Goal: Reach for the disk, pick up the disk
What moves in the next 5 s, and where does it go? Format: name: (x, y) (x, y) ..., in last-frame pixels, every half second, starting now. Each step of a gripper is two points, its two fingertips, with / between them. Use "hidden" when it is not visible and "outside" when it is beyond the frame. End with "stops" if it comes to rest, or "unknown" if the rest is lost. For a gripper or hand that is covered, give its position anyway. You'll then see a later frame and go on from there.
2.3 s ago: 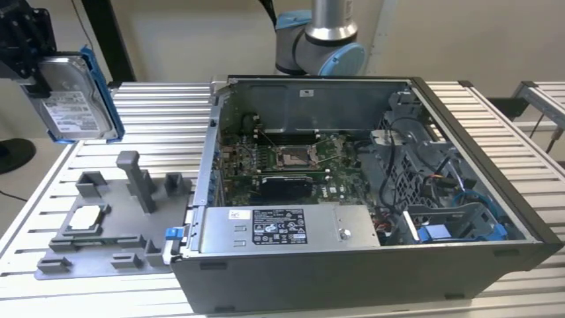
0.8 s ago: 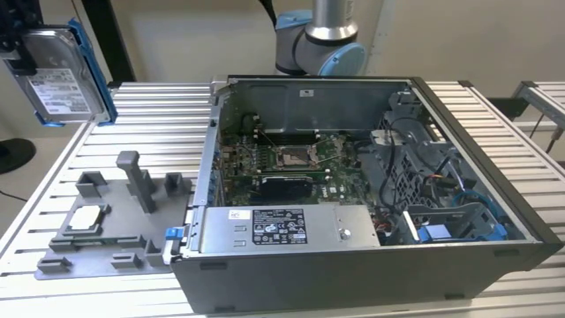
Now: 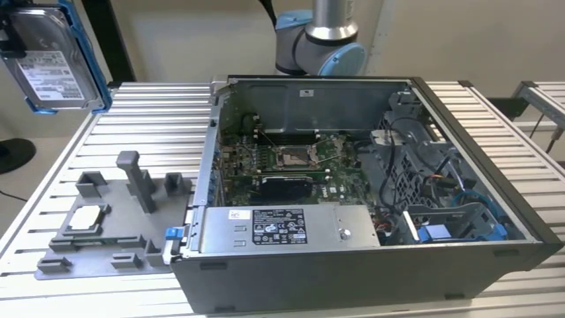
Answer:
hard disk in blue caddy: (51, 60) (49, 57) (48, 53) (46, 49) (53, 49) (61, 49) (68, 49) (76, 49) (89, 49) (102, 49) (115, 49)
black two-finger gripper: (15, 57)/(23, 50) (13, 52)/(21, 46) (10, 48)/(19, 42) (8, 44)/(17, 38) (17, 44)/(25, 38) (26, 44)/(34, 38) (34, 44)/(42, 38) (43, 44)/(50, 38) (57, 44)/(64, 38) (71, 44)/(77, 38) (85, 44)/(90, 38)

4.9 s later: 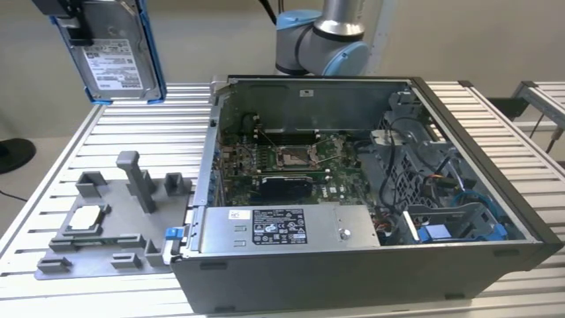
hard disk in blue caddy: (112, 49) (125, 49) (138, 49) (154, 49) (170, 49) (185, 49) (197, 49) (215, 48) (233, 48) (251, 48) (269, 48)
black two-finger gripper: (82, 44)/(87, 38) (96, 44)/(101, 38) (112, 44)/(116, 38) (128, 44)/(132, 38) (146, 44)/(149, 38) (160, 44)/(164, 38) (173, 44)/(176, 38) (192, 44)/(194, 38) (211, 44)/(213, 38) (230, 44)/(231, 38) (249, 44)/(250, 38)

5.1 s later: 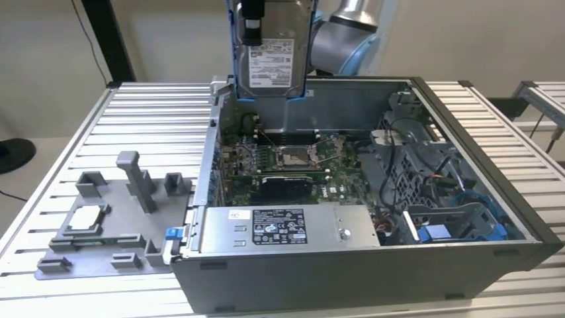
hard disk in blue caddy: (273, 48) (289, 48) (303, 48) (319, 48) (334, 48) (350, 48) (365, 48) (378, 48) (391, 48) (403, 48) (416, 48)
black two-finger gripper: (252, 44)/(253, 38) (269, 44)/(270, 38) (284, 44)/(284, 38) (300, 44)/(300, 38) (317, 44)/(316, 38) (333, 44)/(331, 38) (349, 44)/(347, 38) (362, 44)/(360, 38) (376, 45)/(373, 38) (389, 45)/(386, 39) (403, 45)/(399, 39)

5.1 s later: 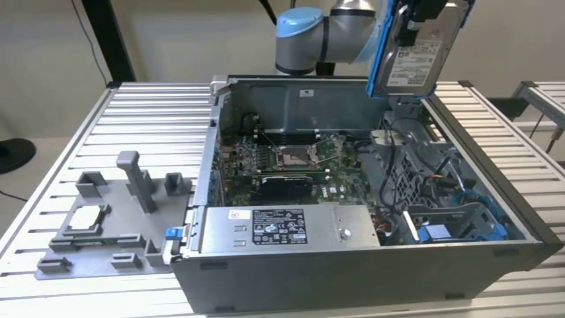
hard disk in blue caddy: (418, 48) (420, 48) (421, 48) (421, 49) (423, 51) (426, 54) (430, 58) (434, 62) (438, 66) (443, 71) (448, 76)
black two-finger gripper: (405, 45)/(402, 39) (406, 45)/(403, 39) (406, 45)/(403, 39) (407, 46)/(403, 40) (409, 48)/(406, 42) (412, 51)/(409, 45) (415, 55)/(412, 48) (419, 58)/(415, 52) (423, 63)/(419, 56) (427, 67)/(423, 60) (432, 73)/(428, 66)

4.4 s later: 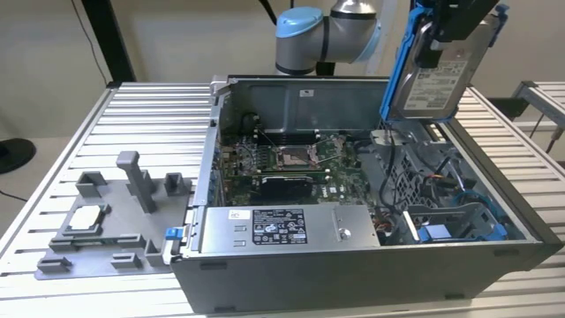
hard disk in blue caddy: (442, 70) (447, 75) (453, 80) (458, 86) (464, 92) (469, 98) (475, 104) (481, 110) (488, 117) (496, 124) (505, 131)
black two-finger gripper: (426, 66)/(422, 59) (431, 72)/(427, 65) (437, 77)/(432, 70) (442, 83)/(437, 75) (448, 89)/(443, 81) (453, 95)/(448, 87) (459, 102)/(454, 93) (465, 108)/(459, 99) (472, 115)/(466, 106) (481, 123)/(474, 113) (491, 130)/(484, 120)

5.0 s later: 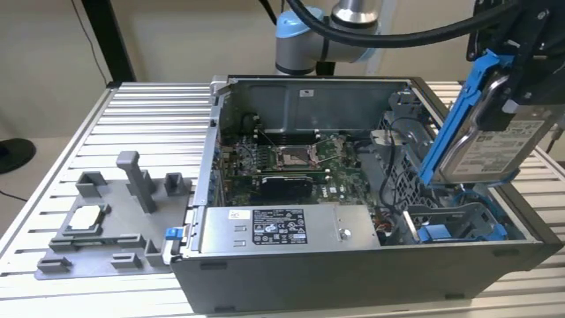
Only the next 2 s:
hard disk in blue caddy: (505, 131) (509, 135) (514, 140) (518, 145) (521, 148)
black two-finger gripper: (491, 130)/(484, 120) (497, 134)/(489, 124) (503, 139)/(495, 128) (508, 143)/(500, 133) (512, 146)/(503, 135)

